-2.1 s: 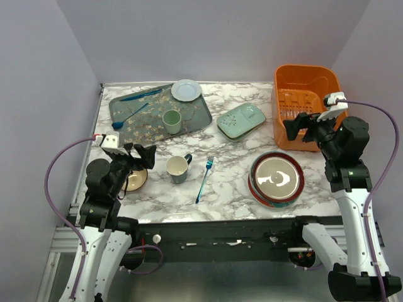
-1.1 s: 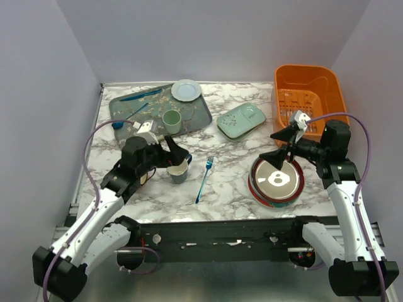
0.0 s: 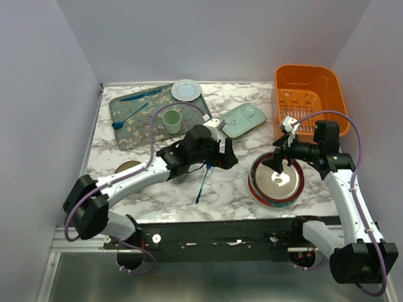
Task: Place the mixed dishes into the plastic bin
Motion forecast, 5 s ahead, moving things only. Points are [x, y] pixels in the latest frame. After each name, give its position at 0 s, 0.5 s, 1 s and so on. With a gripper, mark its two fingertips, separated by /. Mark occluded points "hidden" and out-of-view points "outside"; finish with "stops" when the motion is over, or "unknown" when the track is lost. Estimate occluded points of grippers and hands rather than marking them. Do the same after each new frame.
robot's left gripper: [220, 155]/[237, 160] [253, 154]/[265, 157] [255, 161]/[263, 163] [253, 162]/[260, 165] [255, 164]/[258, 165] [256, 167]/[257, 167] [256, 170]/[260, 171] [257, 171]/[260, 172] [258, 171]/[262, 172] [261, 170]/[261, 170] [249, 164]/[249, 164]
robot's right gripper: [262, 161]/[273, 144] [265, 158]/[279, 144] [268, 156]/[282, 143] [268, 156]/[283, 143] [268, 156]/[283, 143] [268, 156]/[283, 143] [268, 156]/[283, 143] [268, 156]/[283, 144] [268, 156]/[283, 144] [269, 156]/[283, 144] [267, 156]/[280, 143]

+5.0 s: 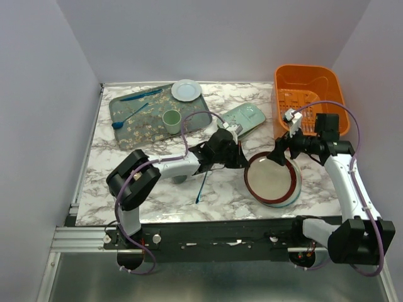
red-rimmed cream plate: [270, 177] [265, 176] [262, 174] [260, 169] [261, 166] [258, 164] [266, 147] [277, 123] [295, 88] [300, 93] [303, 97]
robot's left gripper: [249, 164]/[249, 164] [245, 162]/[245, 162] [241, 157]/[241, 157] [240, 153]/[240, 153] [241, 149]/[241, 149] [238, 144]/[238, 144] [232, 134]/[239, 134] [191, 113]/[207, 117] [157, 141]/[177, 144] [156, 144]/[176, 146] [155, 144]/[175, 146]
robot's right gripper: [267, 156]/[280, 143] [267, 160]/[277, 147] [265, 163]/[273, 153] [265, 161]/[270, 154] [263, 161]/[268, 156] [266, 155]/[267, 155] [270, 147]/[270, 146] [290, 116]/[291, 116] [308, 88]/[310, 90] [322, 90]/[325, 93] [308, 101]/[310, 104]

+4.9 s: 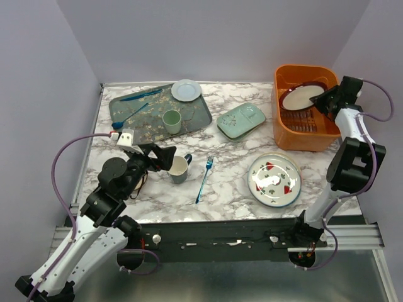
red-rimmed cream plate: [303, 97] [301, 97] [298, 98] [297, 98] [297, 100] [297, 102] [297, 104] stops
robot's left gripper: [155, 143]/[175, 146] [154, 143]/[174, 146] [155, 143]/[175, 147] [157, 143]/[176, 148] [160, 143]/[179, 148] [164, 144]/[183, 150] [166, 145]/[184, 150] [168, 144]/[186, 150] [177, 146]/[194, 151] [200, 154]/[217, 162] [215, 158]/[232, 166]
robot's right gripper: [311, 99]/[313, 102] [304, 99]/[306, 102] [301, 93]/[306, 103] [301, 92]/[309, 104] [301, 95]/[311, 108] [301, 95]/[313, 109] [303, 96]/[316, 110] [304, 95]/[318, 109] [285, 106]/[299, 109] [275, 126]/[286, 119] [274, 138]/[285, 125]

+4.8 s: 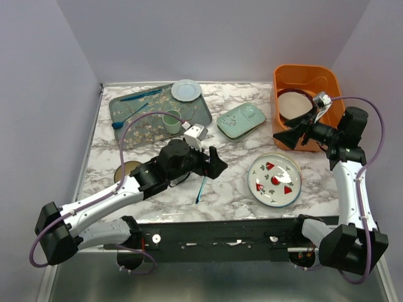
white watermelon-pattern plate: [275, 181] [275, 181] [275, 181] [275, 181] [275, 181] [275, 181] [275, 181] [272, 183] [266, 183] [259, 173] [261, 170]
robot's left gripper: [210, 157]/[227, 165] [223, 158]/[240, 166] [229, 159]/[246, 167] [238, 157]/[255, 164] [247, 162]/[256, 166] [248, 172]/[251, 173] [248, 174]/[251, 175] [251, 174]/[251, 174] [242, 171]/[242, 171] [237, 161]/[237, 161] [239, 158]/[239, 158]
robot's right gripper: [274, 134]/[285, 123] [274, 140]/[286, 127] [276, 140]/[288, 128] [277, 140]/[289, 129] [277, 140]/[290, 130] [277, 140]/[290, 131] [277, 140]/[290, 131] [277, 140]/[290, 131] [276, 147]/[287, 138] [275, 151]/[286, 146] [275, 157]/[283, 154]

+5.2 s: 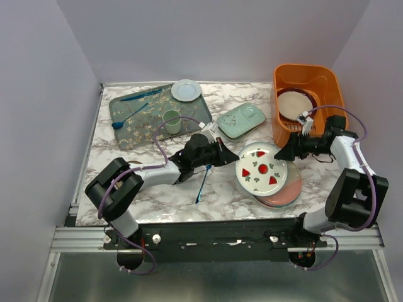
white watermelon-pattern plate: [262, 169] [264, 163] [267, 158] [270, 152] [274, 145] [277, 136] [281, 127] [282, 124] [281, 114] [272, 115] [276, 102]
robot's left gripper: [239, 156]/[239, 156] [240, 151]/[240, 151] [240, 148]/[240, 148] [232, 138]/[241, 138] [203, 128]/[220, 133] [177, 135]/[197, 143] [173, 136]/[194, 145] [177, 137]/[197, 145] [192, 136]/[210, 144] [203, 134]/[218, 146] [190, 134]/[206, 147]
robot's right gripper: [275, 156]/[283, 154] [273, 157]/[279, 156] [275, 153]/[275, 153] [278, 147]/[278, 146] [287, 135]/[287, 134] [292, 122]/[292, 121] [293, 118]/[294, 117] [295, 115]/[295, 114] [295, 105]/[295, 103] [282, 111]/[283, 109] [294, 93]/[296, 92]

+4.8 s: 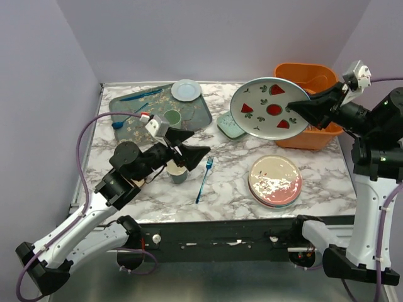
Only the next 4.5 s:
white watermelon-pattern plate: [271, 109] [286, 87] [296, 89] [304, 91] [301, 94] [299, 97] [297, 99] [296, 101] stops
robot's left gripper: [194, 132]/[209, 146] [184, 139]/[202, 152] [182, 142]/[199, 156] stops
robot's right gripper: [291, 100]/[292, 98] [302, 87]/[303, 87] [315, 89]/[316, 91] [314, 96]/[315, 98] [310, 99]/[311, 101] [306, 94]/[311, 103] [303, 96]/[312, 109] [300, 100]/[311, 114] [304, 100]/[316, 115] [306, 102]/[320, 116]

